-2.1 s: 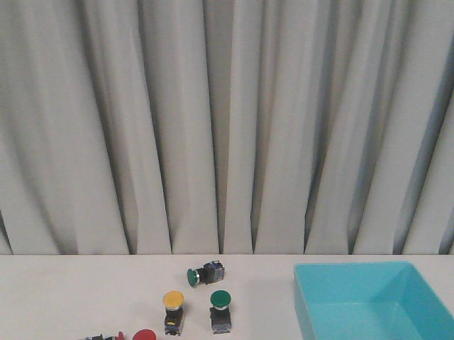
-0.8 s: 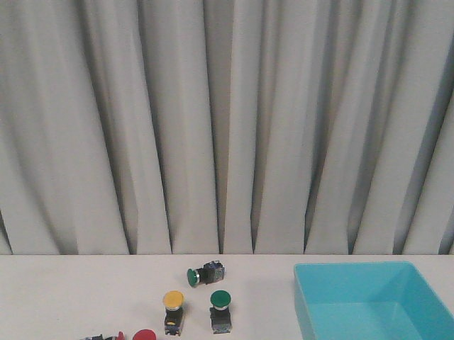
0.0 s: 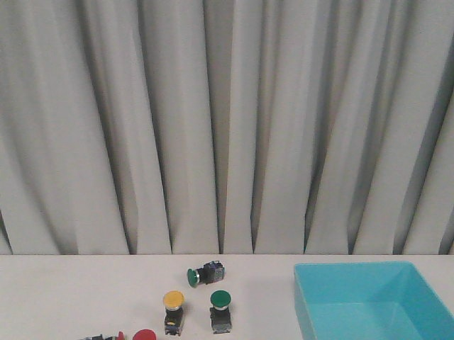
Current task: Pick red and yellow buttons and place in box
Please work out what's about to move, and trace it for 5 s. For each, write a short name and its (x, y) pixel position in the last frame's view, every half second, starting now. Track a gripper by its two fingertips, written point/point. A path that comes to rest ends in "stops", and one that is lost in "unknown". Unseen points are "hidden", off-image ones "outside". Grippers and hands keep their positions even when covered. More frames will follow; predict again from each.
robot's left gripper: outside outside outside outside outside outside outside outside outside outside/(27, 218) (101, 246)/(123, 247)
robot's right gripper: outside outside outside outside outside outside outside (383, 226)/(417, 212) (374, 233)/(406, 214) (373, 218)/(405, 203) (373, 216)/(405, 203)

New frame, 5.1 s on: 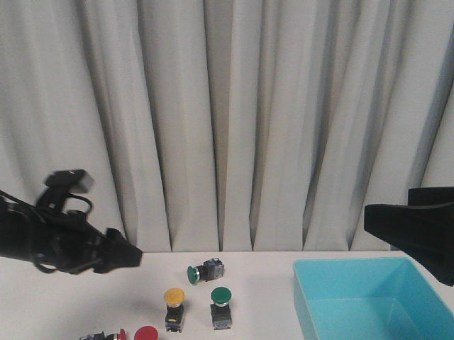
red push button: (146, 334) hidden hidden hidden hidden hidden (201, 261) (255, 231) (262, 236) (265, 238) (268, 235)
robot's left gripper: (115, 255)/(136, 257) (141, 308)/(162, 312) (140, 321)/(160, 326) (141, 338)/outside (144, 339)/outside (153, 323)/(165, 326) (191, 207)/(203, 207) (253, 209)/(266, 212) (259, 212)/(273, 216) stops
robot's right gripper: (373, 217)/(404, 203) (373, 217)/(404, 203) (373, 217)/(404, 203) (373, 217)/(404, 203) (373, 217)/(404, 203) (373, 220)/(405, 206) (340, 252)/(364, 233) (320, 238)/(340, 212) (261, 261)/(282, 232) (254, 253)/(271, 232) (253, 252)/(263, 239)

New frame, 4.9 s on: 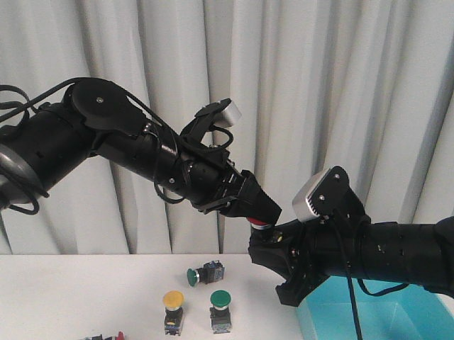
red push button: (265, 237) (277, 228) (289, 219) (324, 225) (366, 305) hidden hidden hidden hidden hidden hidden
robot's left gripper: (261, 211)/(274, 214) (259, 213)/(273, 216) (248, 207)/(269, 209) (243, 215)/(263, 218) (217, 221)/(237, 226) (218, 221)/(235, 226) (207, 221)/(224, 227) (178, 221)/(195, 230) (170, 265)/(188, 277) (168, 268)/(187, 280) (166, 272)/(186, 284)
robot's right gripper: (253, 252)/(263, 239) (253, 253)/(263, 240) (261, 247)/(272, 237) (318, 240)/(333, 236) outside outside outside (367, 241)/(397, 246) (387, 221)/(420, 223) stops

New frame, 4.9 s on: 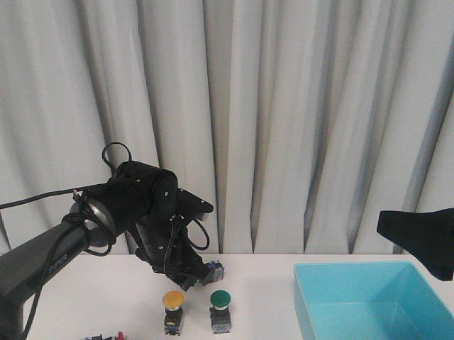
yellow push button: (174, 313) (174, 313) (174, 313) (174, 313) (174, 313) (174, 313) (174, 313) (174, 313) (174, 313) (174, 301) (175, 285)
robot's left gripper: (168, 272)/(188, 285) (155, 270)/(176, 279) (165, 291)/(186, 299) (167, 288)/(188, 296) (169, 283)/(190, 291) (171, 279)/(191, 287) (167, 277)/(187, 284) (168, 277)/(188, 284) (168, 297)/(188, 305) (170, 299)/(187, 305) (169, 301)/(184, 306)

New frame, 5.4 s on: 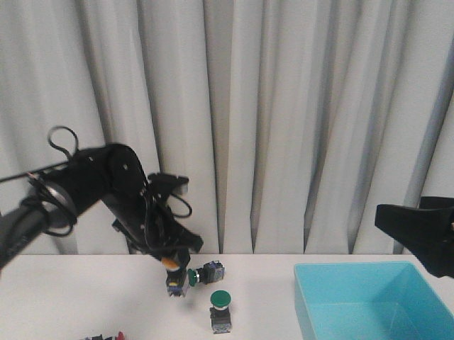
yellow push button: (176, 274) (211, 223) (258, 199) (263, 198) (263, 197) (262, 194) (260, 195) (303, 231) (349, 270) (379, 294) hidden
robot's left gripper: (171, 259)/(186, 263) (183, 177)/(200, 177) (239, 172)/(258, 171) (242, 173)/(261, 172) (242, 173)/(261, 172) (243, 170)/(262, 169) (241, 170)/(260, 169) (238, 170)/(260, 170) (229, 169)/(251, 170) (228, 173)/(243, 174) (228, 173)/(242, 174)
robot's right gripper: (383, 217)/(416, 210) (328, 222)/(350, 197) (271, 213)/(294, 173) (261, 218)/(285, 183) (251, 219)/(273, 190) (253, 219)/(267, 200) (252, 220)/(265, 202) (262, 222)/(276, 207) (322, 253)/(339, 242) outside outside

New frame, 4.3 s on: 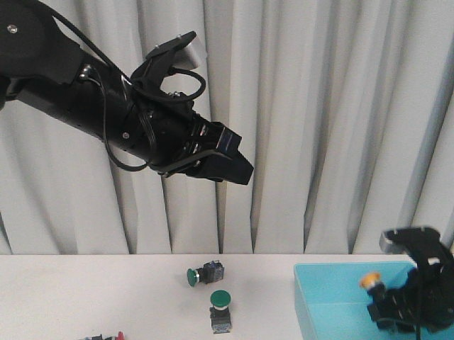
robot's left gripper: (227, 173)/(245, 174) (228, 173)/(242, 174) (228, 173)/(241, 174) (226, 173)/(238, 175) (229, 177)/(229, 177) (198, 263)/(198, 263) outside outside outside outside outside
robot's right gripper: (379, 320)/(397, 317) outside outside (350, 272)/(361, 273) (381, 278)/(382, 278) (426, 282)/(427, 281) (426, 283)/(427, 282) (426, 283)/(426, 283) (420, 291)/(421, 291) (419, 292)/(420, 292) (418, 296)/(418, 296)

